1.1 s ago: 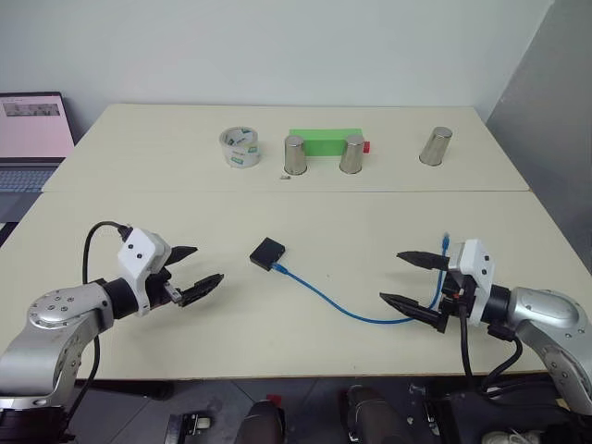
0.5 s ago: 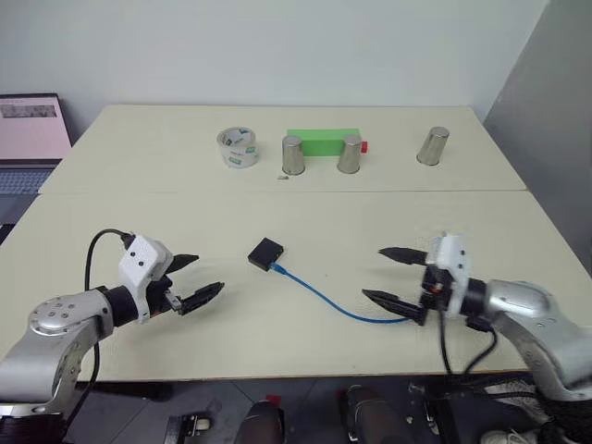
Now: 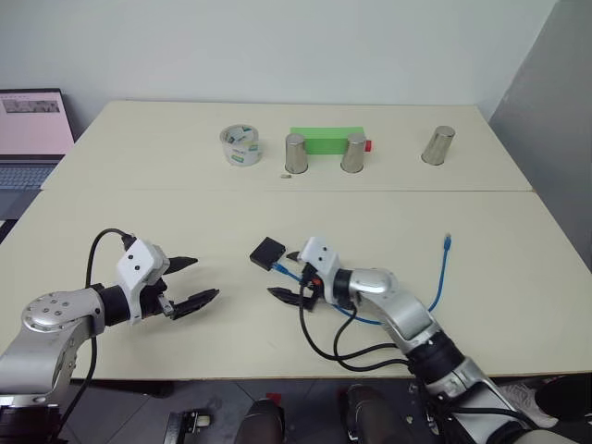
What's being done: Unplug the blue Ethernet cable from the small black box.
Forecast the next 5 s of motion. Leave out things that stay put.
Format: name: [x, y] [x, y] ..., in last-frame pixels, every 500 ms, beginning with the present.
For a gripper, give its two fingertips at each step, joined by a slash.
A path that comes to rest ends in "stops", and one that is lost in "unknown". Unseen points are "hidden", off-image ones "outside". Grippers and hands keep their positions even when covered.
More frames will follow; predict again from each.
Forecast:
small black box: [267, 253] [273, 245] [279, 235] [281, 242] [277, 249] [280, 256] [288, 264] [296, 272] stops
blue Ethernet cable: [384, 321] [392, 309] [403, 294] [407, 289] [407, 289] [411, 292] [417, 299] [424, 305] [422, 306] stops
left gripper: [198, 260]/[219, 290] [217, 256]/[236, 282] [241, 251]/[256, 271] [263, 247]/[273, 263] [277, 248]/[283, 260] [285, 253]/[288, 265] [292, 261]/[294, 272] [300, 268]/[300, 280] stops
right gripper: [286, 256]/[267, 289] [294, 246]/[283, 269] [305, 236]/[303, 249] [308, 241]/[310, 249] [303, 248]/[304, 255] [305, 249]/[305, 261] [311, 249]/[307, 269] [317, 250]/[310, 277] [313, 265]/[308, 291] [314, 269]/[310, 291] [314, 278]/[312, 286]

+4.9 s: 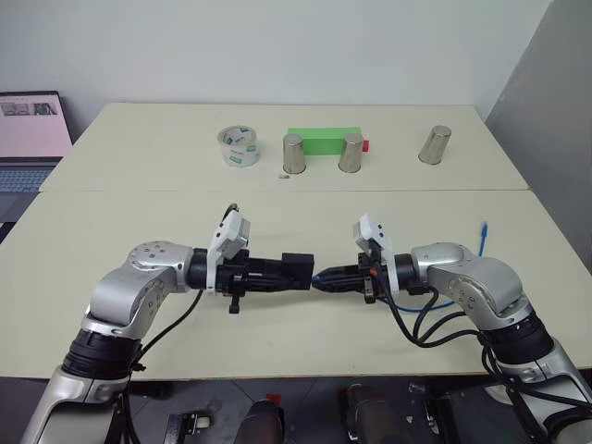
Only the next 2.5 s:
small black box: [297, 271] [297, 281] [270, 277] [279, 256] [214, 199] [204, 212]
blue Ethernet cable: [422, 310] [419, 312] [440, 314] [462, 298] stops
left gripper: [301, 268]/[301, 280] [301, 278]/[299, 290] [274, 274]/[271, 286] [280, 253]/[282, 264] [212, 196]/[221, 204] [202, 208]/[212, 216]
right gripper: [314, 276]/[312, 284] [314, 286]/[311, 294] [338, 262]/[336, 268] [383, 228]/[377, 232] [351, 206]/[337, 239] [334, 215]/[321, 250]

